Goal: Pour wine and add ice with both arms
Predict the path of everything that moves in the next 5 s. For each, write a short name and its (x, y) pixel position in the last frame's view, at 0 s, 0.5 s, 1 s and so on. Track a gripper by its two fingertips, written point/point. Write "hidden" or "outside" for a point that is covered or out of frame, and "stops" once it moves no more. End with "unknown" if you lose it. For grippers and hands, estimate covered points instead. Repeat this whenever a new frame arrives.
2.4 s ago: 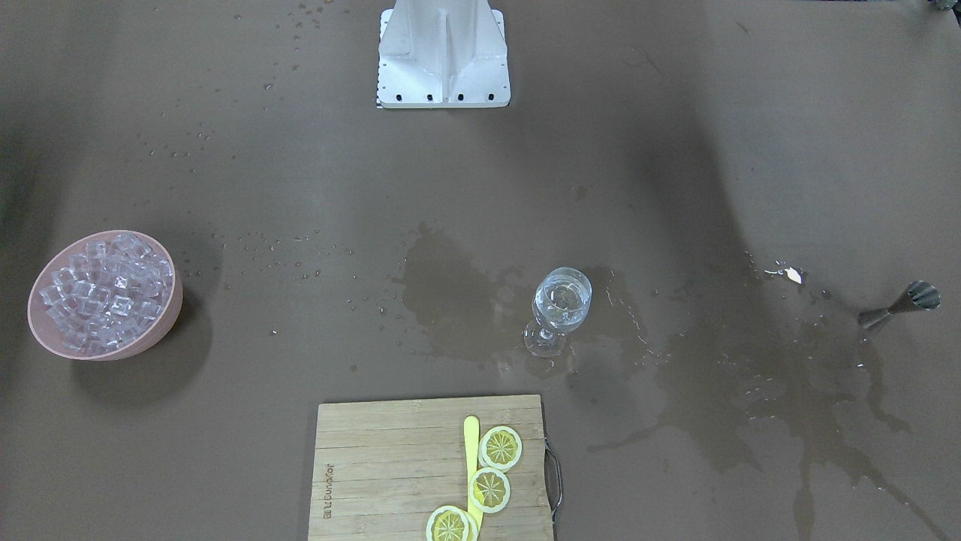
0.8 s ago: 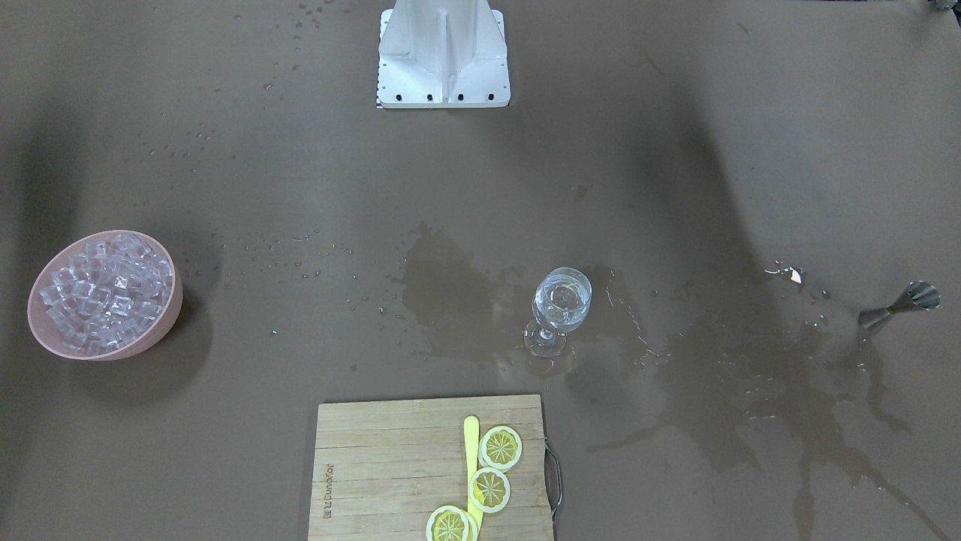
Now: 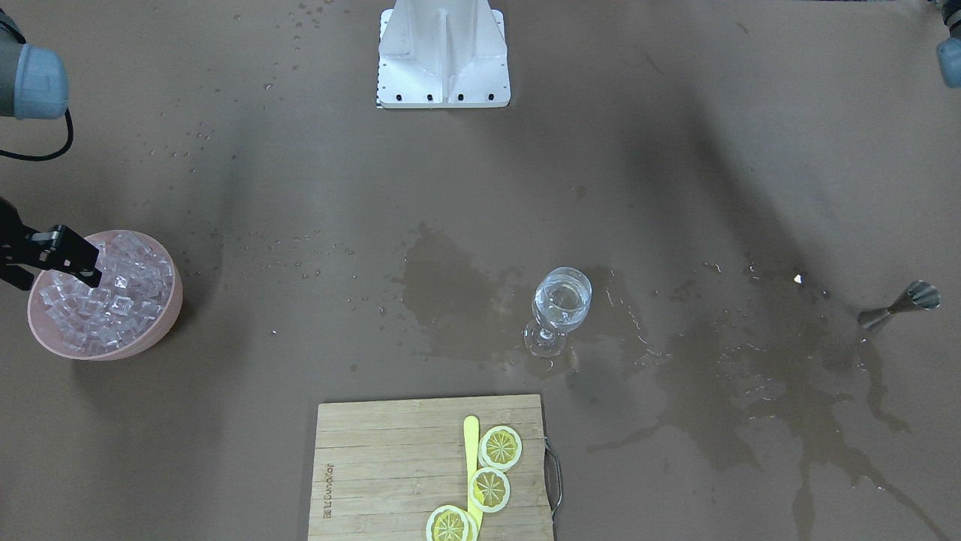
robot's left gripper: outside outside/(953, 220) outside/(927, 240) (941, 253)/(897, 258) (939, 266)/(893, 272) (933, 271)/(887, 278) (917, 280)/(872, 285) (922, 287)/(877, 294) (920, 293)/(875, 300) (911, 303)/(867, 310) (904, 306)/(865, 312)
robot's right gripper: (99, 281)/(35, 285) (111, 302)/(80, 304) (125, 329)/(89, 331) (129, 317)/(92, 318) (143, 297)/(109, 297) (158, 292)/(125, 292) (154, 293)/(120, 294) (140, 298)/(111, 299) stops

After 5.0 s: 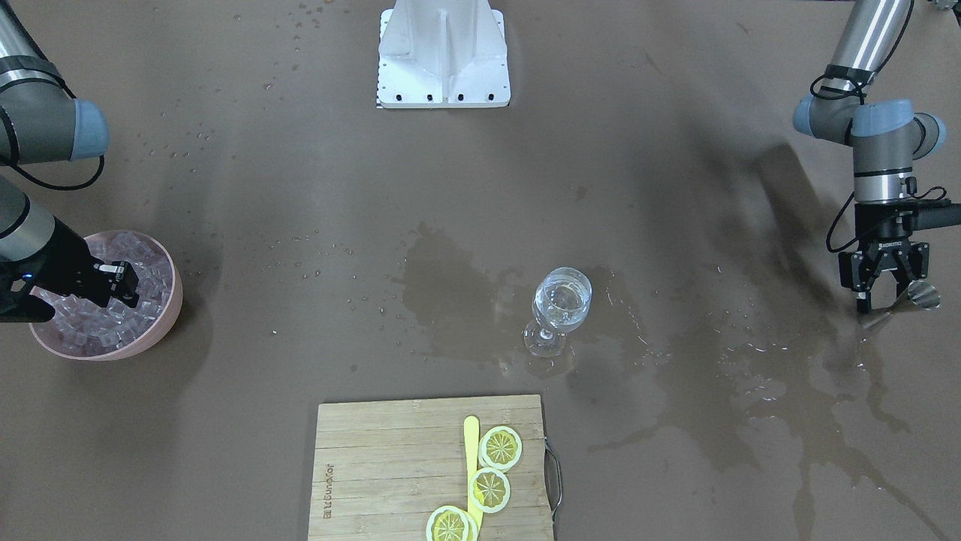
clear ice cube: (116, 307) (116, 307) (90, 308) (61, 296) (43, 287) (42, 286) (42, 285) (41, 284) (42, 286) (44, 289) (46, 296)
robot's left gripper: (904, 306)/(865, 312) (898, 307)/(862, 312) (901, 307)/(864, 313) (903, 309)/(869, 314) (901, 314)/(874, 318) (908, 316)/(882, 320) (901, 323)/(887, 325) (907, 328)/(895, 330) (904, 332)/(892, 334) (896, 334)/(883, 335) (888, 339)/(873, 340)
robot's right gripper: (138, 301)/(109, 301) (131, 303)/(115, 303) (106, 304)/(90, 304) (82, 288)/(64, 287) (64, 279)/(45, 278) (65, 279)/(46, 279) (65, 279)/(46, 279) (64, 279)/(45, 278) (65, 280)/(47, 280) (71, 289)/(52, 288) (74, 292)/(54, 292)

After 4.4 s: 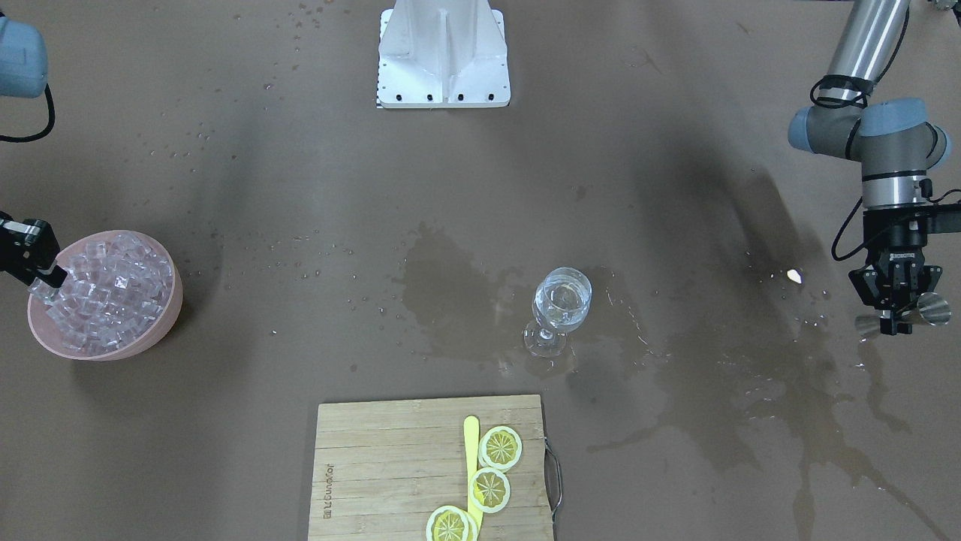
steel jigger: (905, 317) (899, 319) (849, 324) (771, 330) (729, 322) (704, 307) (679, 292) (655, 282) (637, 275) (639, 280) (642, 285)
clear ice cube: (44, 289) (46, 295) (41, 299) (32, 300) (28, 301) (27, 302) (23, 303) (11, 309) (2, 314) hidden hidden
robot's left gripper: (898, 334)/(885, 334) (888, 338)/(874, 339) (897, 344)/(881, 347) (795, 360)/(778, 362) (704, 342)/(687, 342) (698, 329)/(681, 329) (672, 315)/(655, 315) (659, 303)/(642, 303) (652, 300)/(636, 300) (646, 303)/(631, 303) (654, 305)/(640, 305)
robot's right gripper: (70, 287)/(51, 287) (74, 292)/(54, 292) (66, 291)/(45, 291) (58, 293)/(38, 293) (53, 294)/(33, 294) (54, 295)/(33, 295) (47, 296)/(27, 296) (29, 297)/(8, 296) (17, 306)/outside outside outside

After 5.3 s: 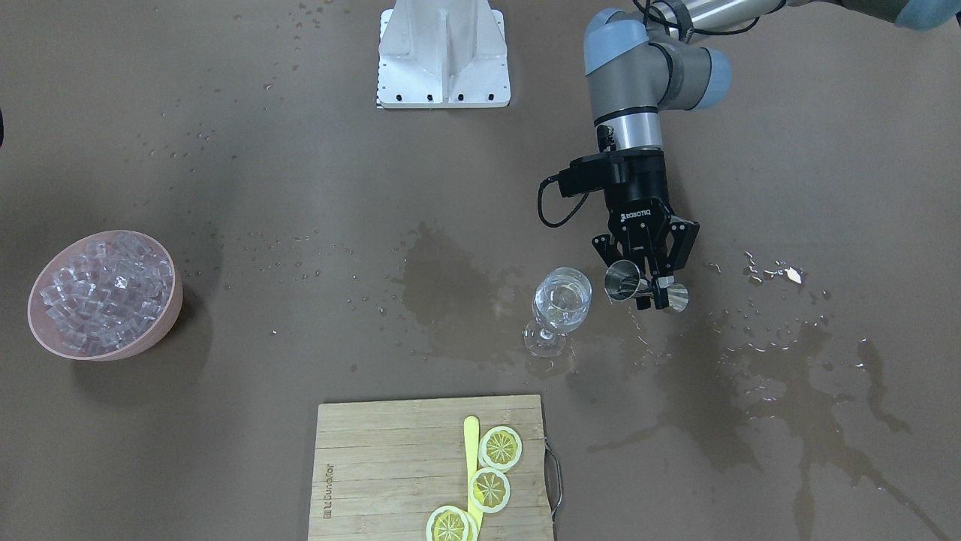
steel jigger: (643, 287) (640, 292) (636, 296) (632, 297) (636, 295) (641, 293) (645, 290) (639, 286) (631, 282) (624, 277) (625, 274)
robot's left gripper: (661, 307)/(646, 307) (659, 312)/(645, 312) (652, 316)/(639, 317) (650, 315)/(637, 316) (655, 313)/(642, 315) (656, 309)/(645, 311) (664, 306)/(653, 308) (648, 297)/(638, 300) (639, 292)/(630, 295) stops

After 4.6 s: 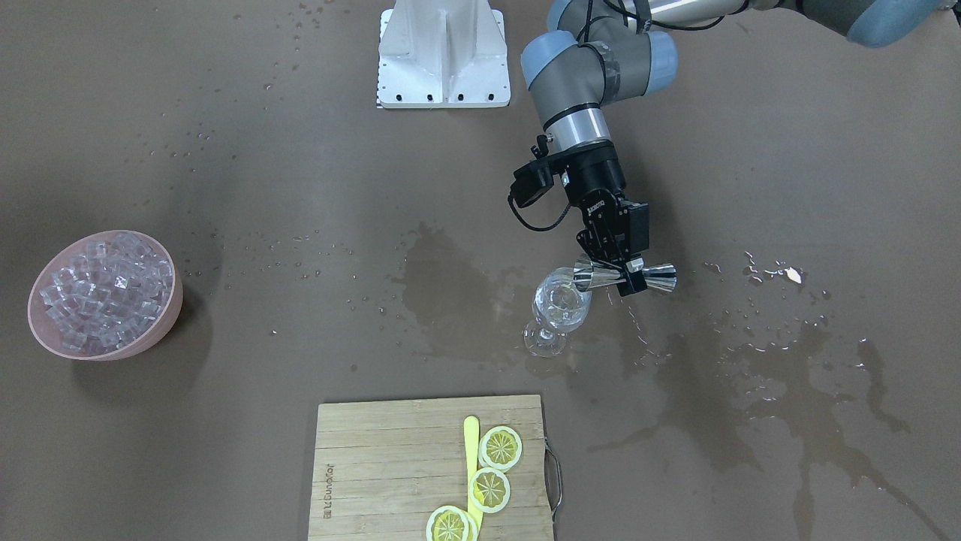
steel jigger: (623, 277) (625, 273) (627, 270) (633, 271) (645, 274) (659, 279) (779, 312) (900, 345) hidden hidden hidden
clear ice cube: hidden hidden hidden hidden hidden hidden hidden (272, 311) (340, 301) (424, 289) (493, 281)
robot's left gripper: (640, 291)/(631, 294) (645, 289)/(637, 292) (643, 284)/(635, 287) (639, 281)/(631, 284) (630, 284)/(618, 287) (702, 306)/(686, 307) (777, 331)/(759, 331) (884, 365)/(865, 364) outside/(955, 348) outside outside
robot's right gripper: outside outside outside outside outside (27, 324)/(7, 320) (174, 320)/(155, 315) (277, 307)/(258, 303) (361, 305)/(342, 300) (464, 285)/(445, 281) (534, 268)/(515, 264)

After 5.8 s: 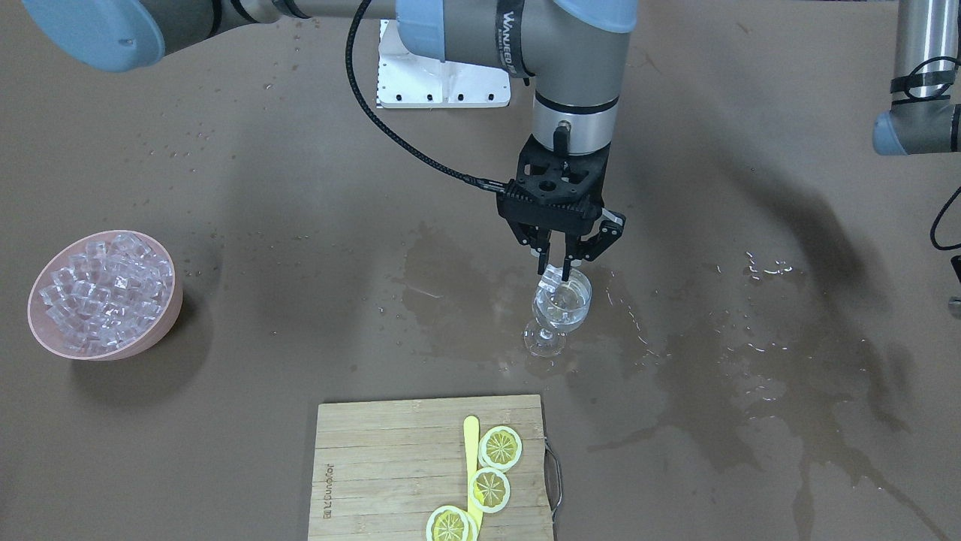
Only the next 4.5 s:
steel jigger: (958, 308) (947, 307) (936, 306) (925, 305) (914, 305) (902, 305) (898, 305) (894, 305) stops
clear ice cube: (551, 280) (555, 285) (560, 291) (564, 297) stops
robot's left gripper: outside (959, 324)/(948, 325) (934, 322)/(921, 322) (922, 320)/(909, 320) (908, 321)/(896, 321) (897, 321)/(885, 320) (893, 320)/(881, 320) stops
robot's right gripper: (561, 273)/(543, 269) (573, 294)/(555, 289) (585, 285)/(567, 280) (589, 286)/(571, 282) (609, 290)/(552, 278) (560, 322)/(486, 309) (368, 385)/(290, 375) (147, 435)/(62, 431) outside outside

